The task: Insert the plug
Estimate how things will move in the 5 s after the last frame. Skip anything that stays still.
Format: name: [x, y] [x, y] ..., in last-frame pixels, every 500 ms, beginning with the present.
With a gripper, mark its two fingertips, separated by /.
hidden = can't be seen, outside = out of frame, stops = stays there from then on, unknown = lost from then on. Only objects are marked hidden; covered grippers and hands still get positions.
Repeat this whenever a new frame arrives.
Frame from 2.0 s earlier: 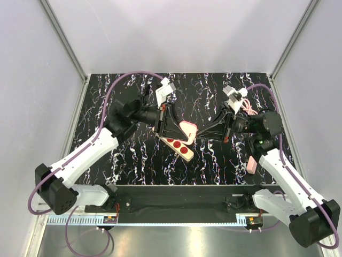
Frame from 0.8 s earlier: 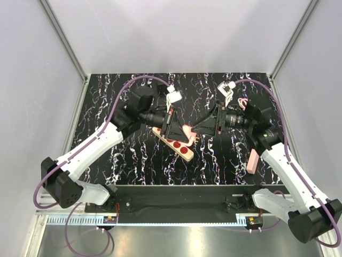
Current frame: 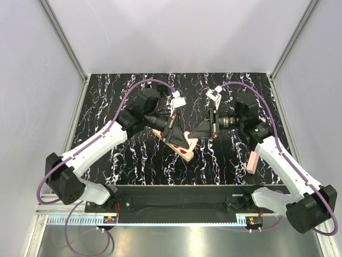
flat pink plug adapter: [189, 142] [189, 131] [189, 119] [189, 111] [188, 111] [183, 119] [180, 126] [181, 128] [181, 131] [182, 140] [182, 153]
robot's left gripper: [190, 146]/[190, 147] [188, 133]/[191, 140] [183, 119]/[187, 124] [189, 113]/[190, 113] [192, 111]/[192, 111] [183, 126]/[184, 126] [180, 129]/[181, 130] [179, 130]/[180, 131] [179, 130]/[180, 131] [180, 146]/[181, 147] [181, 157]/[181, 159]
robot's right gripper: [189, 136]/[189, 135] [189, 125]/[190, 125] [192, 108]/[192, 108] [192, 104]/[192, 104] [194, 106]/[197, 107] [236, 114]/[249, 124] [253, 147]/[257, 150] [245, 136]/[247, 137] [237, 111]/[245, 116] [196, 126]/[202, 121] [184, 154]/[185, 146]

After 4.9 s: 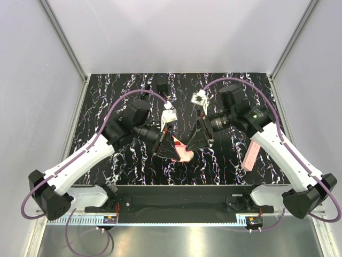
flat pink plug adapter: [182, 153] [182, 150] [178, 142] [177, 139] [176, 141] [176, 144] [175, 146] [175, 146] [190, 144] [255, 141] [259, 141]
robot's left gripper: [181, 157]/[181, 158] [179, 151]/[180, 158] [176, 136]/[176, 144] [177, 138]/[177, 139] [177, 139]/[176, 141] [176, 144]/[176, 145] [176, 146]/[176, 147] [176, 147]/[176, 148] [169, 130]/[174, 137] [156, 127]/[167, 131] [156, 141]/[169, 146]
robot's right gripper: [186, 149]/[187, 141] [181, 152]/[181, 151] [179, 142]/[179, 140] [178, 141]/[179, 139] [176, 149]/[177, 143] [177, 148]/[178, 144] [174, 153]/[175, 150] [174, 156]/[174, 155] [178, 150]/[180, 148] [250, 140]/[253, 142] [259, 140]/[261, 143]

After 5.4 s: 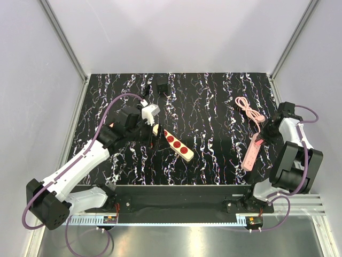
flat pink plug adapter: [260, 141] [257, 142] [257, 142] [256, 142] [254, 142] stops
robot's left gripper: [157, 139]/[170, 146] [158, 139]/[171, 146] [159, 139]/[171, 146] [160, 141]/[172, 148] [161, 142]/[173, 149] [162, 143]/[174, 151] stops
robot's right gripper: [257, 140]/[259, 142] [255, 141]/[257, 143] [254, 142]/[257, 144] [253, 143]/[256, 144] [252, 143]/[255, 144] [249, 143]/[252, 145] [250, 143]/[253, 145] [250, 144]/[253, 146] [250, 144]/[252, 146] [249, 146]/[253, 149] [248, 147]/[254, 152]

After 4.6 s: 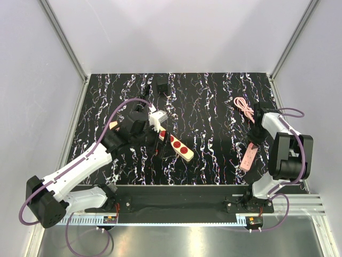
robot's right gripper: [249, 145]/[253, 149] [248, 147]/[256, 153] [252, 141]/[261, 146] [252, 142]/[258, 145] [252, 143]/[256, 145] [252, 143]/[255, 145] [251, 144]/[254, 146] [252, 145]/[255, 146] [250, 145]/[253, 147] [249, 147]/[252, 148] [244, 140]/[256, 146]

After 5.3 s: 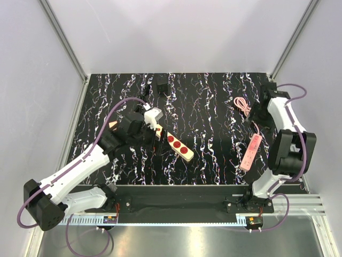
peach cube plug: [113, 126] [113, 126] [113, 126] [113, 126] [113, 126] hidden [187, 147] hidden hidden [187, 135] [185, 115]
robot's left gripper: [157, 140]/[171, 148] [133, 119]/[149, 113] [102, 119]/[116, 112] [106, 123]/[118, 119] [111, 126]/[117, 125] [149, 115]/[156, 117] [182, 140]/[185, 148] [185, 140]/[189, 148] [187, 142]/[191, 150] [172, 123]/[182, 136] [175, 118]/[179, 125]
robot's right gripper: [250, 126]/[265, 133] [225, 102]/[242, 112] [209, 104]/[226, 111] [208, 106]/[225, 110] [208, 107]/[224, 111] [203, 116]/[218, 119] [198, 126]/[204, 130] [190, 141]/[196, 145] [186, 145]/[189, 146] [185, 134]/[188, 135] [187, 114]/[187, 114]

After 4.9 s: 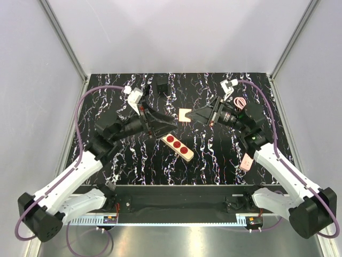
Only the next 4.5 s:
peach cube plug: [185, 115] [187, 115] [188, 115] [190, 129] [186, 142] [187, 143] [187, 142] [189, 146] [186, 145] [184, 146]
robot's left gripper: [173, 118]/[178, 126] [182, 114]/[183, 120] [185, 117]/[185, 118] [186, 131]/[186, 132] [182, 142]/[182, 144] [184, 144]/[183, 146] [148, 120]/[158, 119] [133, 129]/[146, 125] stops
robot's right gripper: [187, 115]/[187, 115] [190, 114]/[189, 113] [190, 114]/[189, 114] [187, 126]/[188, 124] [188, 142]/[189, 140] [189, 145]/[189, 144] [188, 141]/[191, 141] [189, 147]/[193, 146] [184, 145]/[188, 144] [184, 148]/[187, 147]

